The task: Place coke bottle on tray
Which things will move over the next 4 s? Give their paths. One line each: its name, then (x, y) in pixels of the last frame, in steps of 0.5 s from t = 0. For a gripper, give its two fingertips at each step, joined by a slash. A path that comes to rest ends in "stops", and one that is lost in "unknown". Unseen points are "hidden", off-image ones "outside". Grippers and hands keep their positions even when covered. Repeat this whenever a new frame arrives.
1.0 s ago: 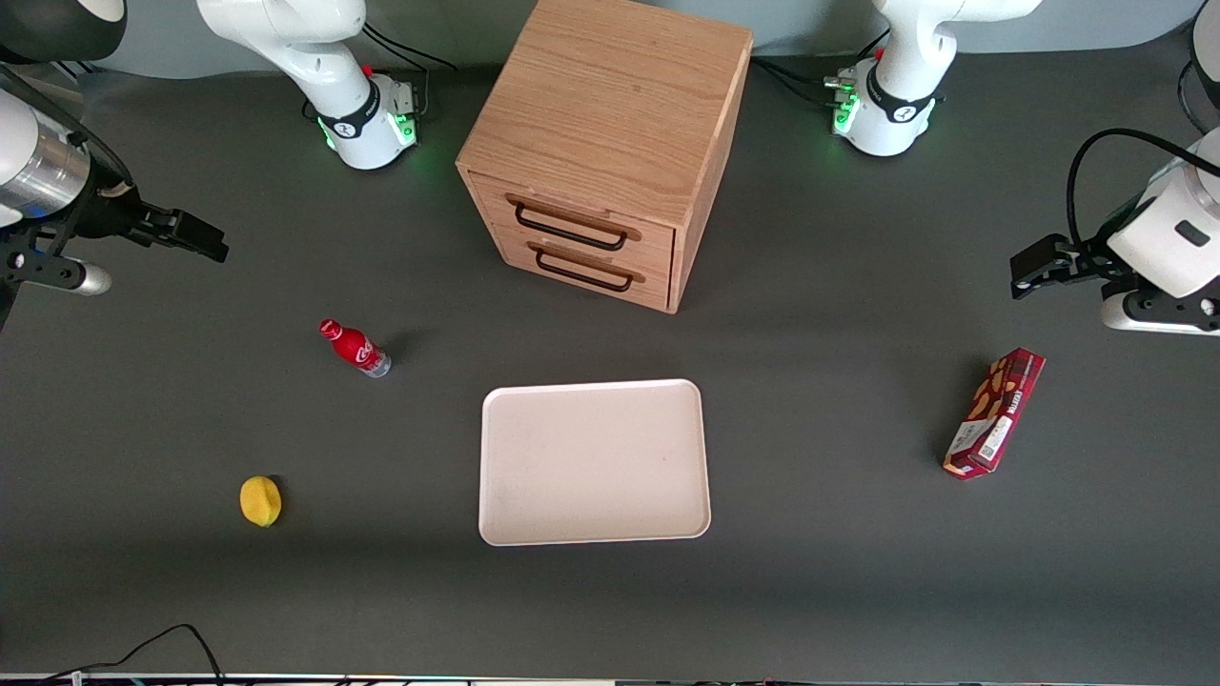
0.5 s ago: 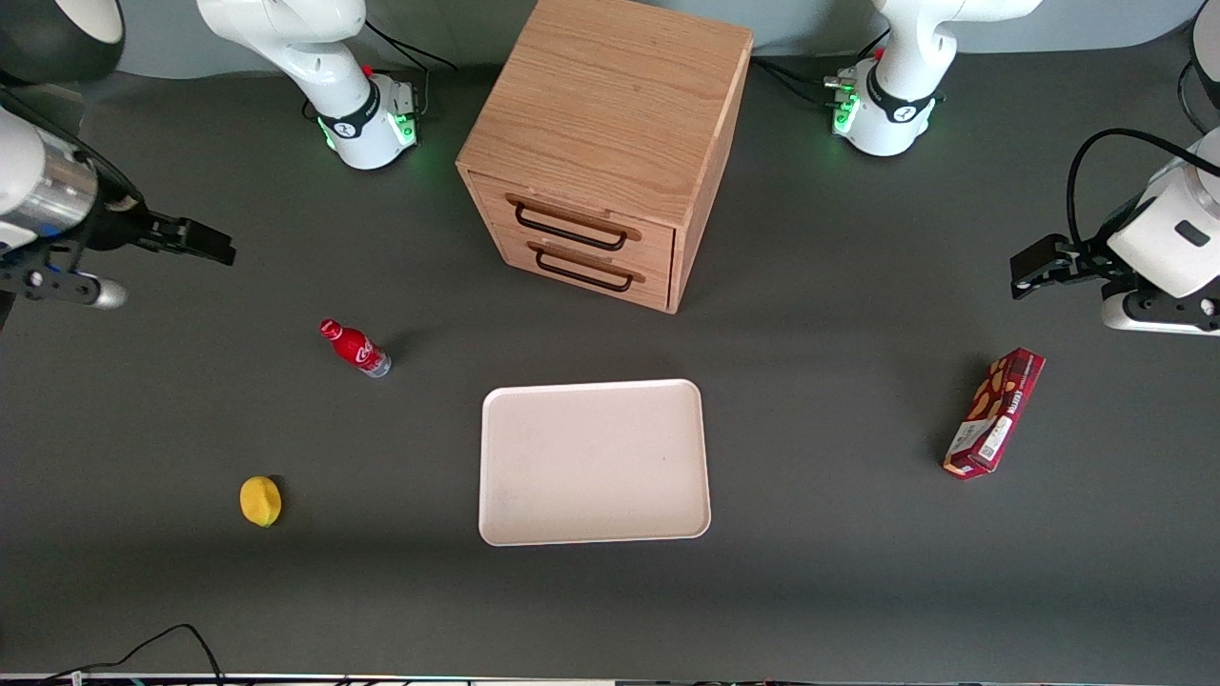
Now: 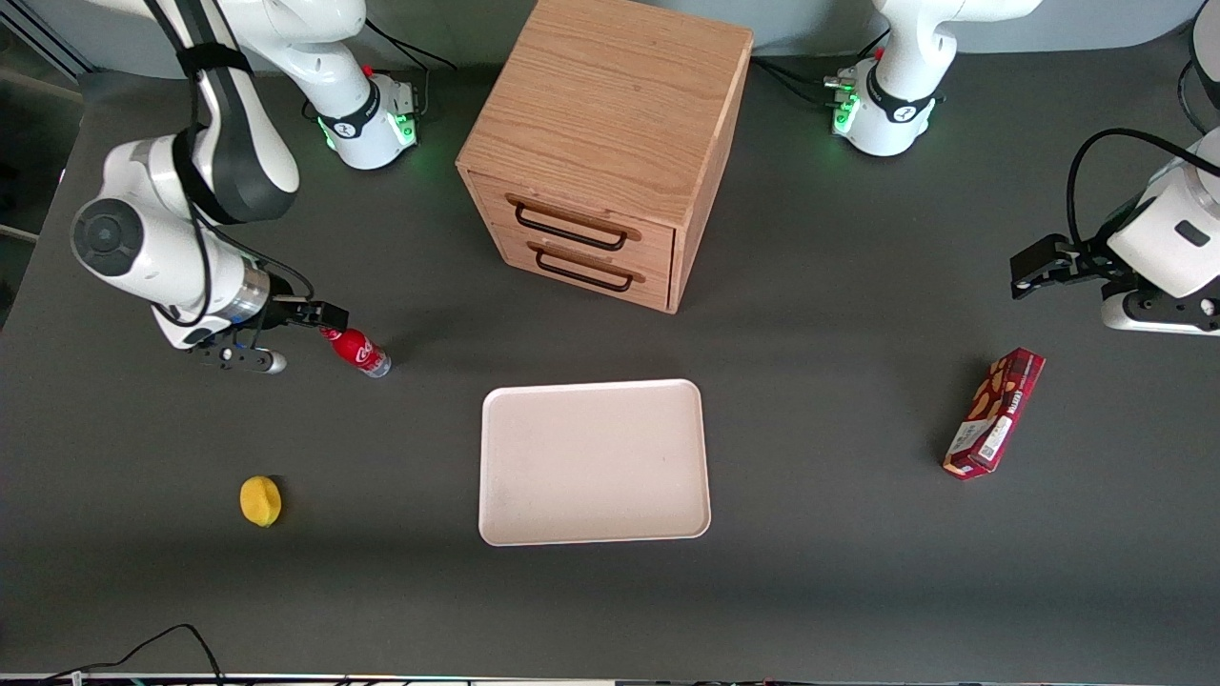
red coke bottle: (356, 349) (356, 349) (333, 342) (300, 333) (411, 401) (494, 475) (496, 498) stops
gripper: (290, 319)/(343, 327) (318, 325)/(352, 330) (324, 327)/(341, 329) (253, 300)/(275, 302) (381, 376)/(400, 384) (467, 451)/(482, 463) (472, 474)/(487, 485) (440, 448)/(482, 480) (232, 285)/(308, 303)

